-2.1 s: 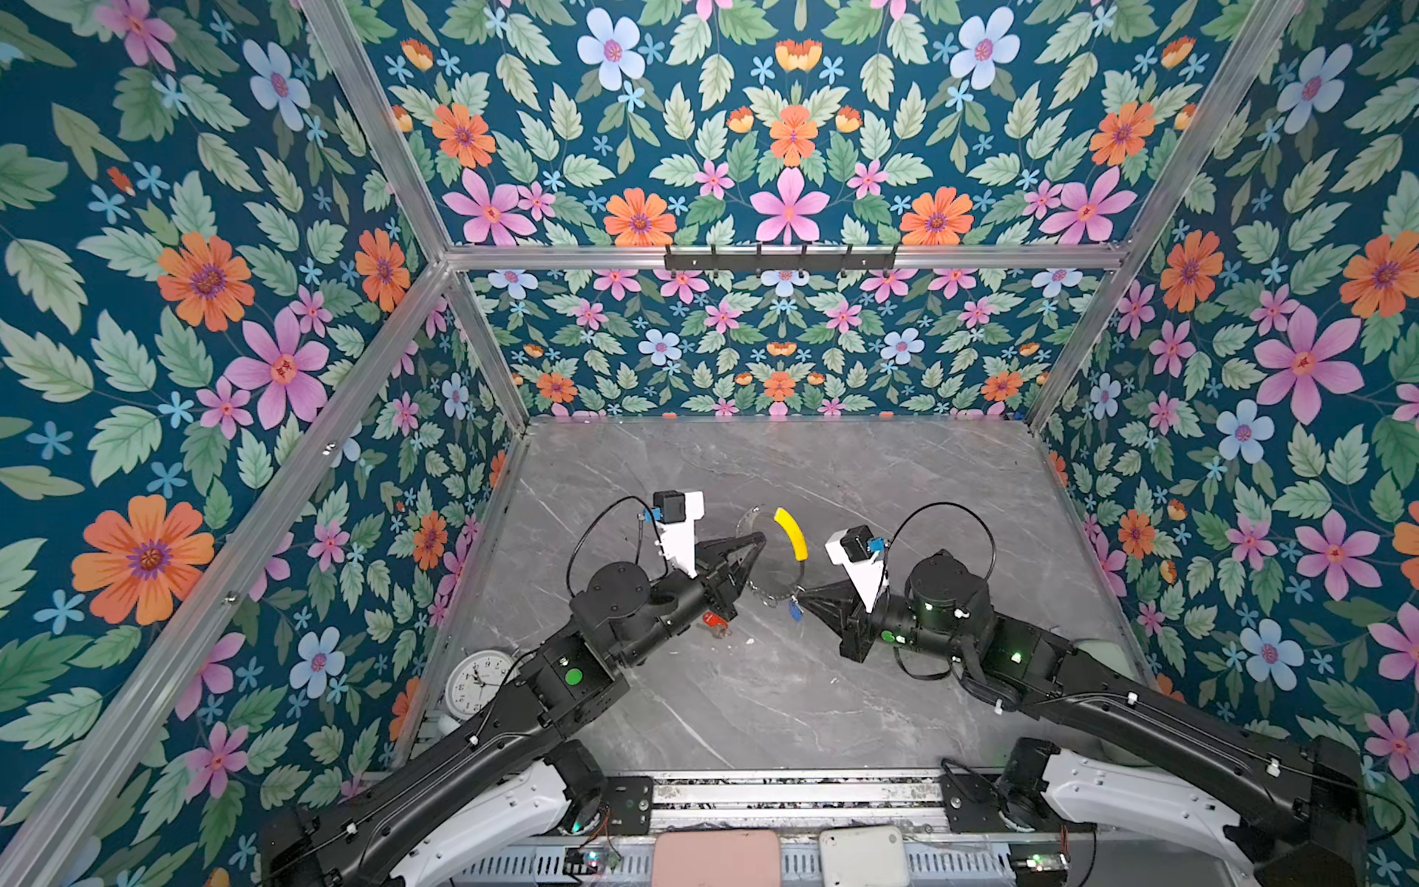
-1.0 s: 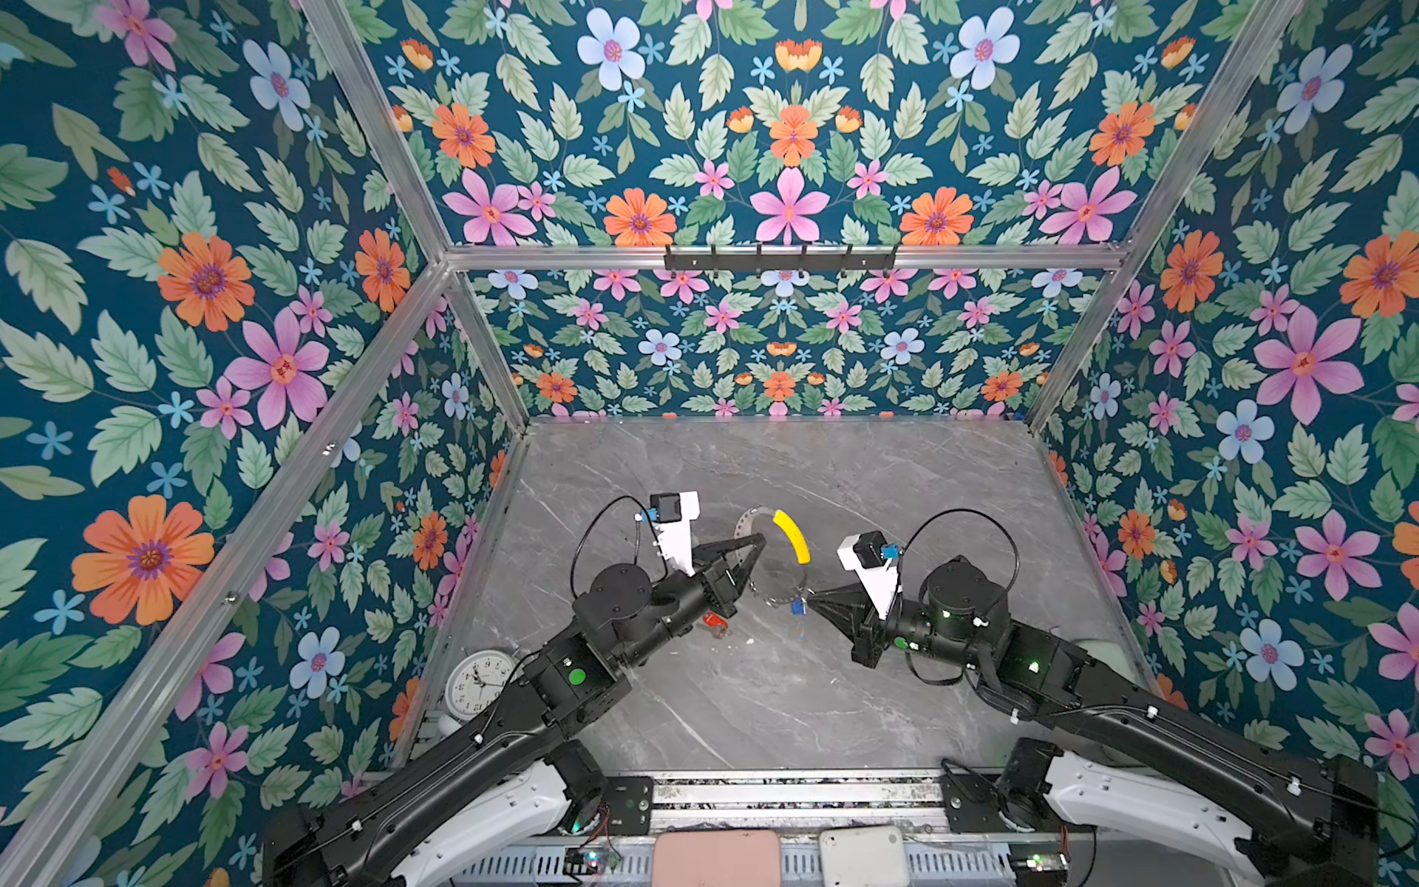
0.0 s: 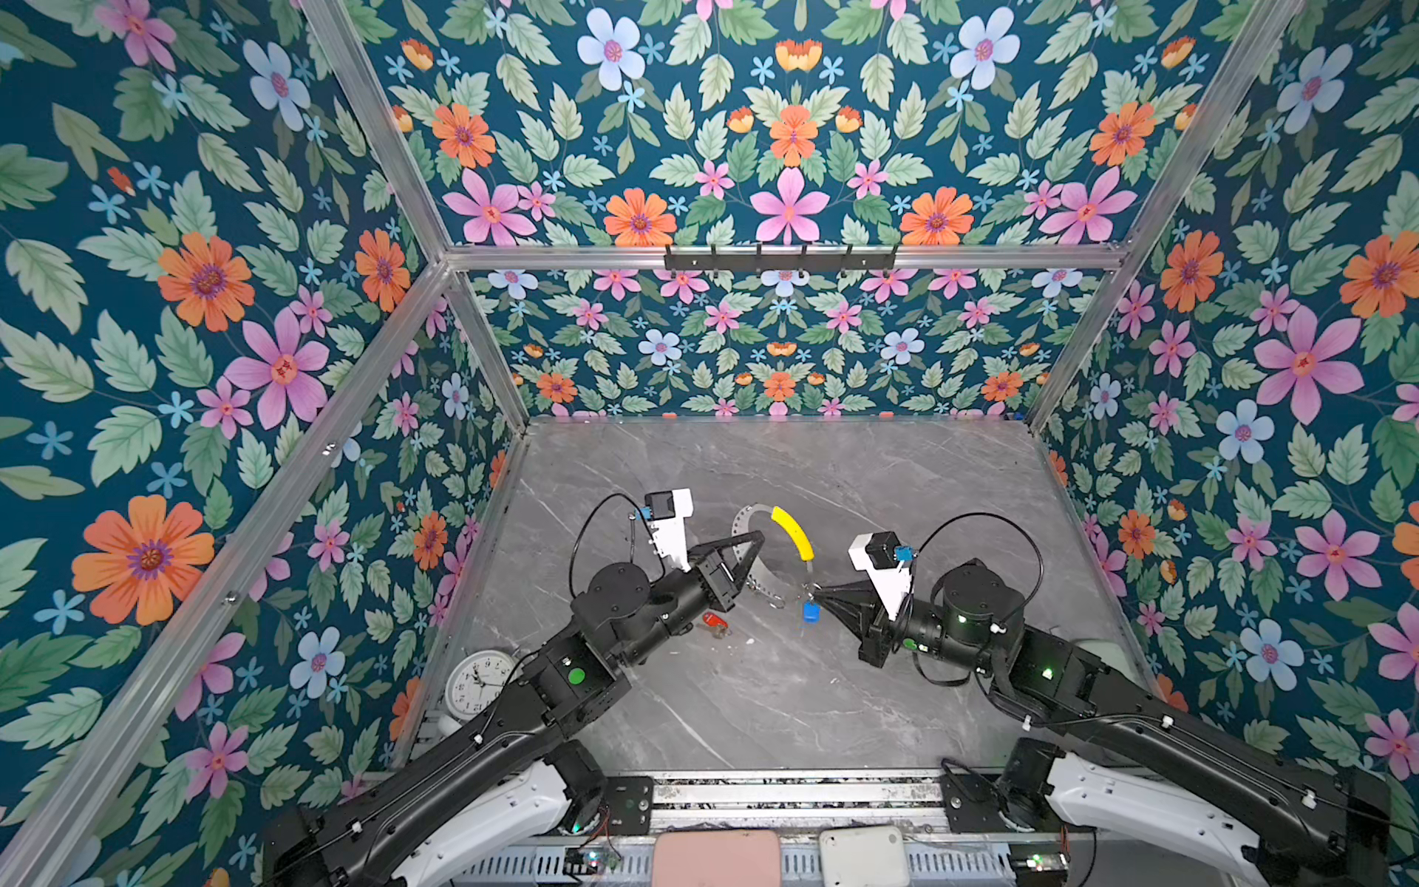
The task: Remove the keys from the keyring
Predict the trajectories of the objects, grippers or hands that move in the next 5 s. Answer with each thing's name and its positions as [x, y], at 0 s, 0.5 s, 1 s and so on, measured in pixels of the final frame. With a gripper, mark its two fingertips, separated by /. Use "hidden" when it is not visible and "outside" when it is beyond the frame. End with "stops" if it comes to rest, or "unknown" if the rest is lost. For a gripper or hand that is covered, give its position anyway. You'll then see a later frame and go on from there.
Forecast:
large metal keyring with yellow grip: [772, 552] [772, 552] [772, 579] [794, 608] [815, 639] [814, 629] [805, 613] [791, 647] [791, 639] [801, 612] [805, 592]
robot's left gripper: [764, 537]/[764, 537] [764, 538]/[765, 538] [739, 560]/[765, 557] [710, 572]/[741, 578] [784, 581]/[797, 604] [803, 600]/[809, 615] [811, 605]/[813, 611] [812, 608]/[812, 609] [801, 593]/[801, 594] [792, 586]/[792, 587] [790, 575]/[790, 576]
robot's right gripper: [815, 595]/[815, 595] [815, 595]/[816, 595] [817, 581]/[817, 581] [825, 573]/[825, 572] [819, 601]/[819, 601] [818, 613]/[818, 612] [817, 614]/[817, 613] [816, 613]/[816, 612] [835, 605]/[839, 583] [825, 587]/[830, 569] [803, 589]/[804, 574]

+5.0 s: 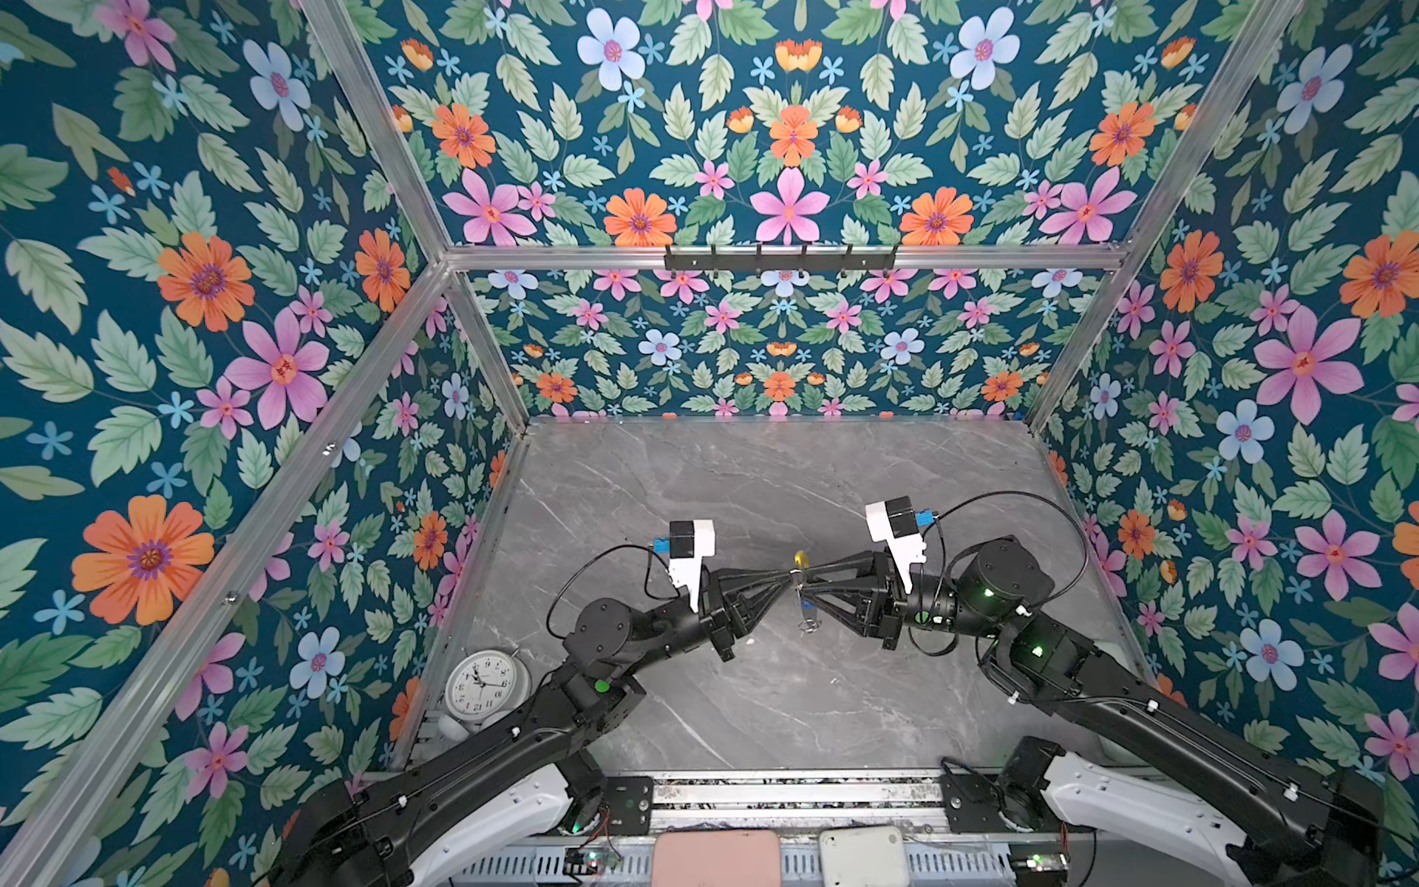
large metal keyring with yellow grip: [805, 592] [788, 616] [786, 619] [786, 620] [797, 613] [805, 623] [804, 639] [811, 643] [807, 641] [785, 610] [783, 603]
blue-headed key: [807, 601] [793, 608] [794, 611] [796, 615] [799, 617] [805, 625] [805, 634] [803, 636] [805, 628] [787, 610] [785, 603]
robot's left gripper: [790, 575]/[790, 576] [790, 574]/[790, 574] [788, 572]/[790, 578] [772, 564]/[786, 597] [782, 575]/[796, 597] [792, 603]/[799, 617] [801, 612]/[803, 616] [803, 617]/[804, 617] [798, 609]/[798, 610] [782, 589]/[782, 590] [780, 584]/[780, 585]
robot's right gripper: [803, 589]/[804, 574] [800, 580]/[800, 578] [801, 582]/[801, 581] [804, 590]/[804, 589] [805, 596]/[805, 595] [810, 607]/[810, 606] [810, 614]/[810, 613] [809, 614]/[810, 614] [816, 606]/[820, 588] [809, 583]/[814, 566] [792, 584]/[793, 572]

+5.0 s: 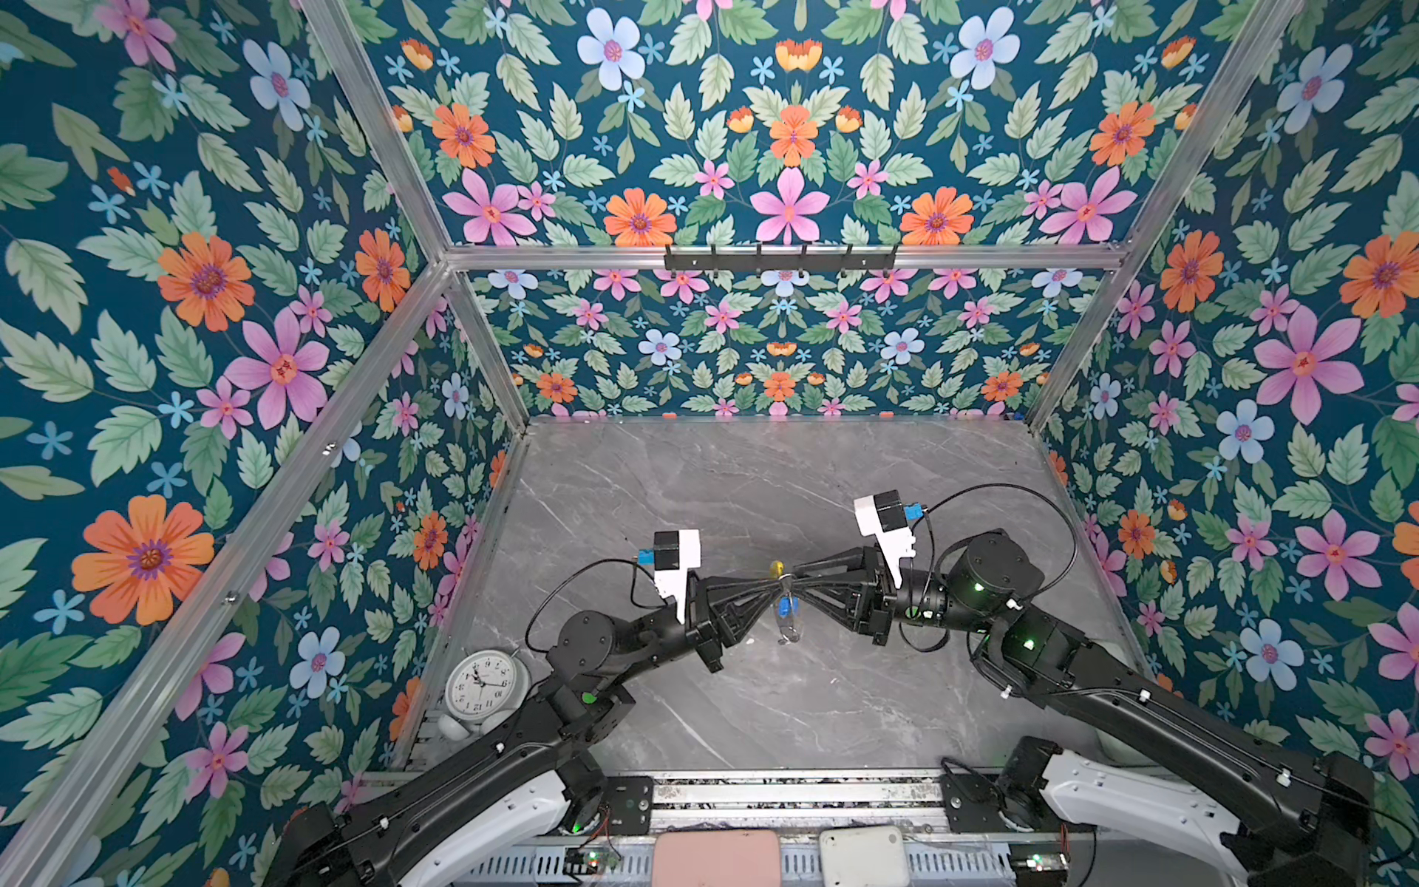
large metal keyring with yellow grip: [783, 603] [788, 610] [794, 620] [801, 638] [807, 646] [806, 644] [803, 643] [799, 634] [793, 622] [787, 611] [785, 609]
blue-headed key: [785, 603] [788, 608] [793, 617] [804, 632] [809, 640] [806, 639] [806, 640] [802, 632] [795, 620] [788, 608] [785, 608]
robot's left gripper: [780, 584]/[780, 585] [781, 583]/[781, 584] [772, 578]/[778, 597] [784, 589]/[792, 609] [800, 607]/[805, 620] [804, 615]/[805, 620] [804, 618]/[804, 618] [796, 602]/[796, 603] [784, 587]/[784, 587] stops
robot's right gripper: [792, 584]/[793, 572] [792, 580]/[792, 579] [801, 590]/[801, 590] [810, 609]/[810, 608] [813, 619]/[813, 618] [812, 619]/[812, 618] [813, 618]/[813, 616] [817, 604]/[819, 583] [804, 589]/[806, 571] [793, 585]/[794, 572] [789, 577]/[789, 576]

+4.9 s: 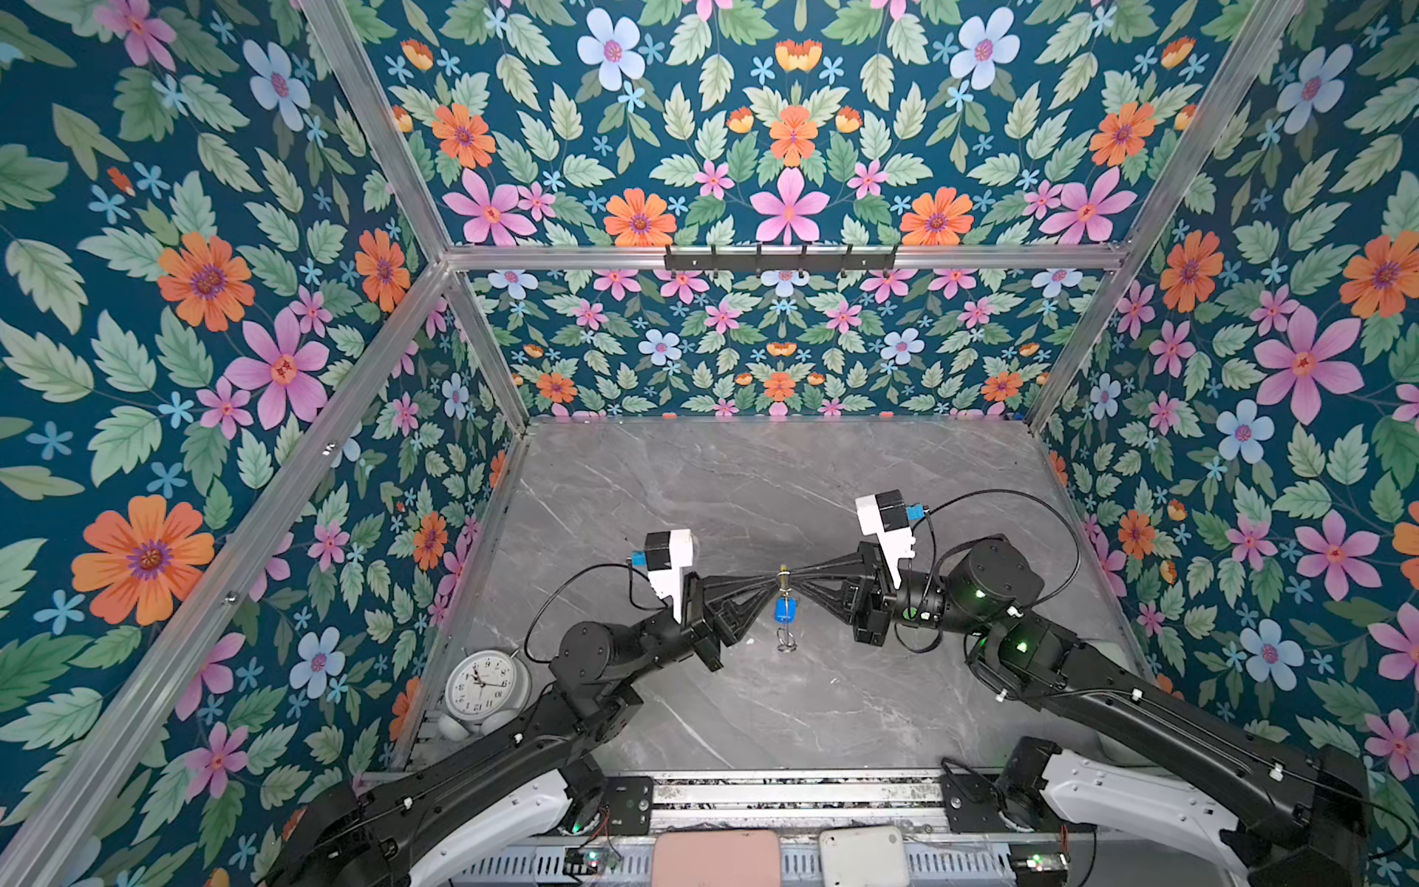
large metal keyring with yellow grip: [785, 608] [787, 616] [792, 634] [798, 644] [805, 653] [814, 661] [807, 656] [802, 652] [795, 633] [779, 591] [770, 585]
blue-headed key: [785, 608] [789, 608] [794, 632] [799, 641] [804, 649] [805, 654] [806, 653] [806, 652] [798, 629] [781, 582] [782, 578]
robot's left gripper: [777, 580]/[777, 580] [766, 572]/[770, 593] [782, 584]/[789, 601] [797, 610]/[801, 621] [801, 621]/[804, 630] [803, 623]/[805, 631] [804, 627]/[806, 634] [806, 633]/[806, 634] [792, 608]/[792, 608] [772, 560]/[772, 560] [774, 555]/[774, 555]
robot's right gripper: [790, 577]/[790, 576] [796, 580]/[796, 579] [801, 604]/[801, 603] [805, 623]/[805, 622] [809, 627]/[809, 626] [809, 628]/[809, 627] [811, 628]/[811, 627] [810, 628]/[810, 627] [811, 612]/[818, 587] [796, 598]/[811, 570] [786, 584]/[796, 568]

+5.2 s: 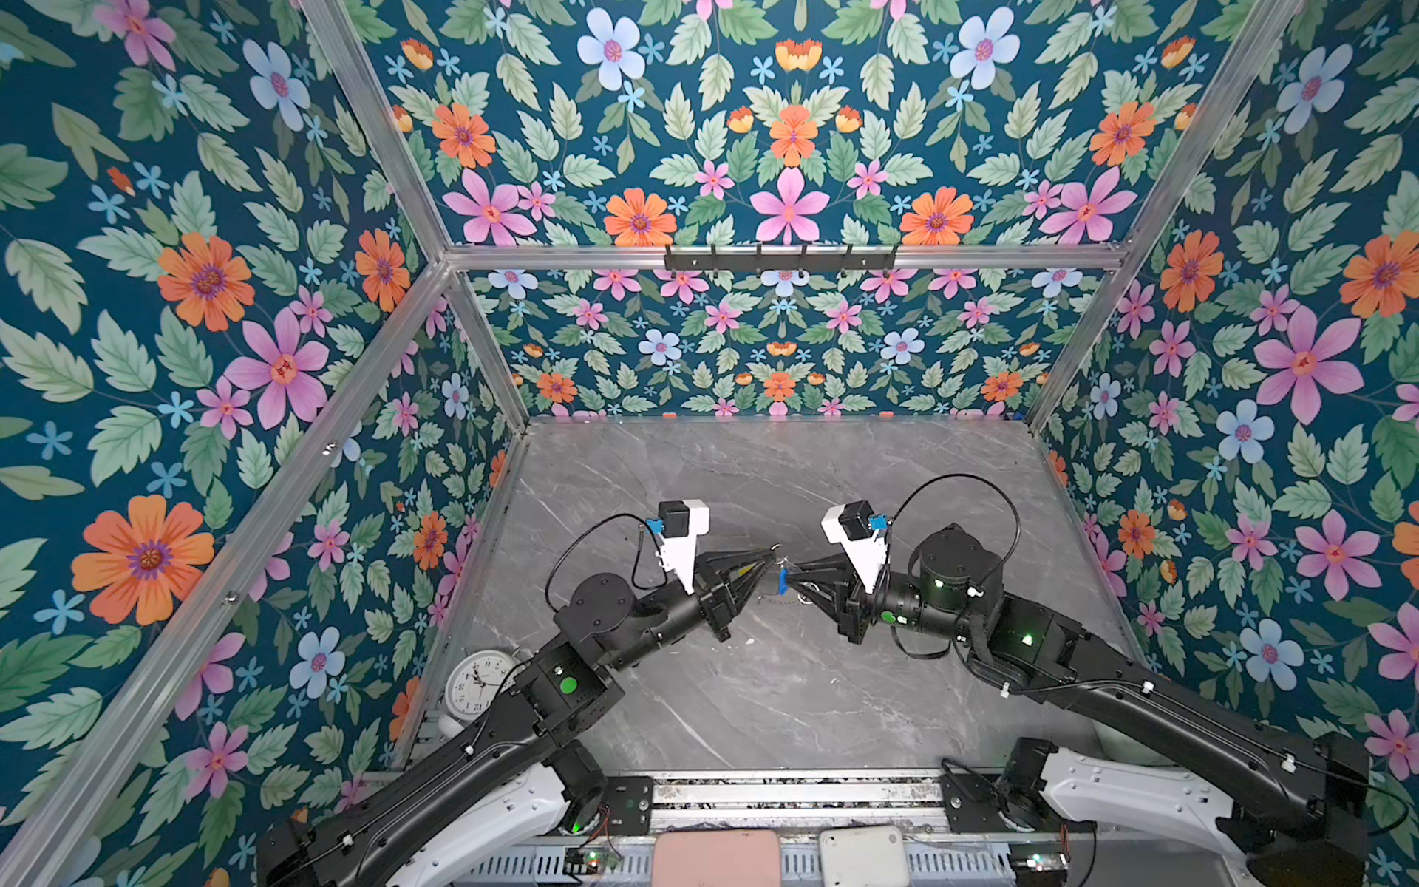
large metal keyring with yellow grip: [767, 583] [767, 583] [764, 588] [757, 609] [773, 613] [789, 622] [776, 617] [792, 638] stops
blue-headed key: [783, 577] [787, 573] [786, 577] [783, 592] [786, 603] [803, 622] stops
robot's left gripper: [775, 555]/[775, 555] [775, 551]/[776, 552] [776, 549]/[777, 550] [776, 570]/[776, 571] [778, 587]/[778, 587] [784, 598]/[784, 599] [783, 601]/[783, 601] [782, 596]/[784, 603] [790, 589]/[796, 608] [798, 606]/[803, 620] [802, 613]/[804, 617]
robot's right gripper: [787, 578]/[791, 572] [786, 574]/[786, 573] [779, 578]/[779, 577] [774, 622]/[783, 598] [821, 614]/[828, 584] [802, 614]/[803, 592] [795, 602]/[795, 601] [797, 603]/[797, 602] [804, 608]/[805, 607] stops

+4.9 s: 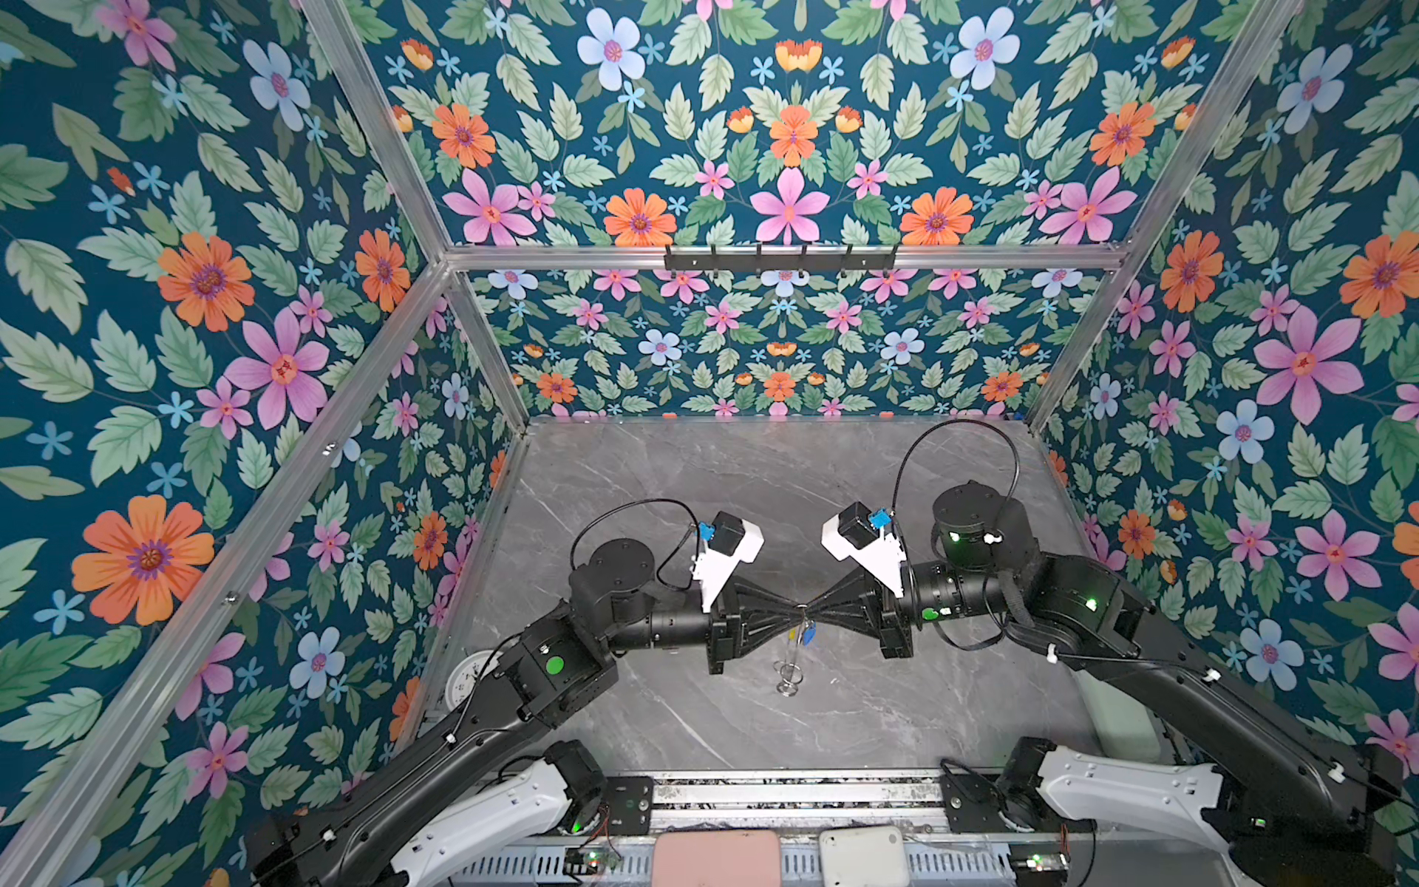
large metal keyring with yellow grip: [792, 650] [808, 642] [801, 634] [793, 626] [792, 632] [791, 628] [783, 630] [783, 622] [778, 615] [773, 605] [769, 594]
blue-headed key: [807, 632] [809, 633] [808, 633] [805, 620] [806, 613] [805, 607] [807, 610] [796, 612] [789, 611] [784, 605] [778, 599]
robot's left gripper: [802, 612]/[804, 618] [802, 614]/[804, 617] [800, 614]/[800, 615] [792, 598]/[792, 598] [795, 600]/[795, 601] [793, 597]/[793, 598] [789, 598]/[789, 599] [779, 586]/[779, 586] stops
robot's right gripper: [808, 612]/[808, 611] [808, 613]/[808, 612] [810, 617]/[815, 589] [810, 616]/[818, 582] [800, 618]/[805, 592] [800, 609]/[800, 607] [803, 608]/[803, 606] [791, 612]/[791, 610] [776, 613]/[776, 611] [794, 633]/[799, 607] [804, 596]/[813, 565]

